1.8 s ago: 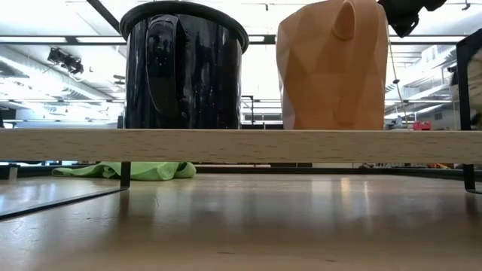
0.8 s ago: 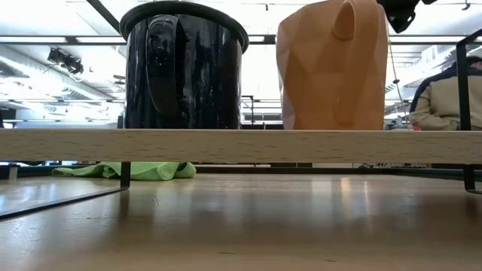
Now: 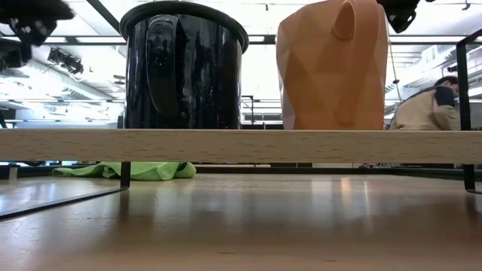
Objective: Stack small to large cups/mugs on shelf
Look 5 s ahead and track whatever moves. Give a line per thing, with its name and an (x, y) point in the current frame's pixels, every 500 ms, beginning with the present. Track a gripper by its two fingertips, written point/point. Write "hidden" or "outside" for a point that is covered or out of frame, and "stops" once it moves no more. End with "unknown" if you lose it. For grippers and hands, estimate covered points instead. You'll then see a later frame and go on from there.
pink plastic mug: hidden hidden hidden hidden hidden hidden hidden hidden (36, 20) (131, 5) hidden
right gripper: (360, 11)/(364, 13) (361, 12)/(365, 14) (361, 12)/(366, 14) (361, 13)/(366, 14) (361, 13)/(366, 15) (361, 14)/(366, 15) (361, 14)/(366, 15) (361, 14)/(366, 15) (361, 14)/(366, 15) (361, 14)/(366, 15) (365, 22)/(370, 23)

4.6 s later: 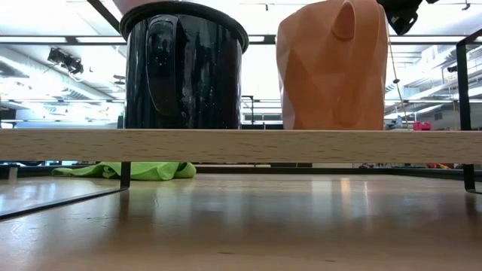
pink plastic mug: (154, 2) hidden hidden hidden hidden (303, 129) (302, 147) (302, 154) stops
left gripper: outside outside outside (303, 69)/(310, 69) (294, 95)/(301, 94) (286, 119)/(293, 118) (283, 135)/(290, 134) (268, 130)/(278, 128) (246, 111)/(260, 109) (224, 92)/(242, 89) (216, 87)/(240, 84)
right gripper: (361, 14)/(366, 15) (366, 24)/(371, 25) (371, 34)/(376, 35) (376, 44)/(380, 45) (380, 53)/(385, 54) (384, 60)/(388, 62) (386, 61)/(390, 63) (384, 58)/(388, 59) (379, 51)/(383, 52) (375, 44)/(379, 46) (373, 41)/(377, 42)

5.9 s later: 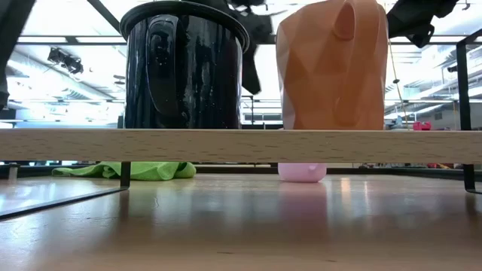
left gripper: (218, 95)/(255, 94) (200, 89)/(232, 88) (180, 85)/(209, 84) (166, 88)/(194, 86) (163, 91)/(191, 89) (162, 91)/(190, 90) stops
right gripper: (373, 38)/(377, 40) (361, 46)/(370, 48) (345, 52)/(360, 53) (325, 59)/(346, 60) (315, 75)/(339, 77) (311, 94)/(336, 95) (307, 113)/(333, 113) (306, 129)/(329, 129) (309, 141)/(326, 141) (315, 142)/(322, 142) (320, 141)/(325, 141)

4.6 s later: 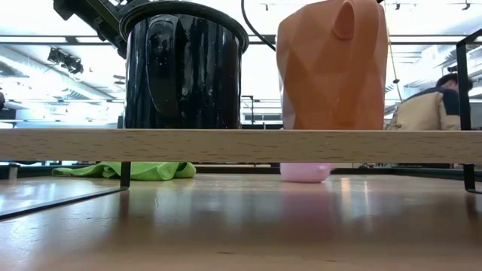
pink plastic mug: (307, 155) (313, 155) hidden (364, 41) (398, 40) (442, 53) (456, 62) (461, 66) (462, 70) (464, 73) (467, 73)
black enamel mug: (184, 68) (184, 68) (184, 68) (184, 68) (184, 68) (185, 68) (190, 68) (192, 69) (200, 69) (205, 69) (208, 69)
orange faceted mug: (333, 66) (333, 66) (333, 66) (333, 66) (333, 66) (334, 66) (339, 66) (341, 66) (348, 66) (353, 66) (356, 67)
wooden shelf with black metal frame: (241, 143) (241, 143) (241, 143) (241, 143) (241, 143) (242, 143) (247, 143) (249, 143) (255, 144) (259, 144) (262, 144)
left gripper: (160, 93)/(188, 91) (159, 93)/(187, 92) (158, 94)/(186, 93) (157, 95)/(185, 93) (157, 95)/(185, 93) (157, 94)/(185, 93) (157, 94)/(185, 93) (157, 94)/(185, 93) (164, 102)/(190, 99) (168, 107)/(192, 103) (170, 109)/(193, 105)
right gripper: (316, 142)/(322, 142) (321, 141)/(326, 141) (341, 75)/(347, 75) (376, 24)/(383, 25) (420, 17)/(430, 18) (470, 18)/(479, 18) (479, 27)/(480, 27) (480, 30)/(480, 30) (479, 36)/(480, 36) stops

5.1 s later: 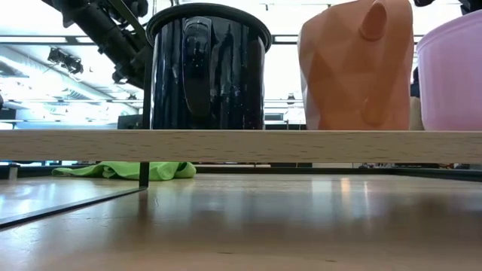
left gripper: (170, 109)/(193, 105) (171, 109)/(194, 105) (171, 109)/(194, 105) (171, 109)/(194, 105) (170, 110)/(193, 106) (173, 101)/(195, 98) (180, 73)/(201, 69) (184, 56)/(204, 53) (192, 42)/(209, 39) (185, 30)/(197, 29) (150, 22)/(152, 24)

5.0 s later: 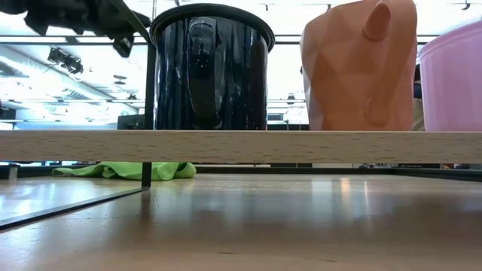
left gripper: (150, 22)/(152, 24) (145, 18)/(148, 22) (146, 18)/(149, 21) (142, 13)/(145, 16) (133, 6)/(136, 8) (124, 0)/(127, 1) (114, 1)/(117, 2) (109, 9)/(112, 12) (115, 34)/(117, 37) (117, 43)/(120, 45) (120, 65)/(122, 67)
right gripper: outside outside (403, 9)/(408, 11) outside outside outside outside outside (386, 6)/(390, 8) (384, 26)/(389, 28) (379, 40)/(383, 41)

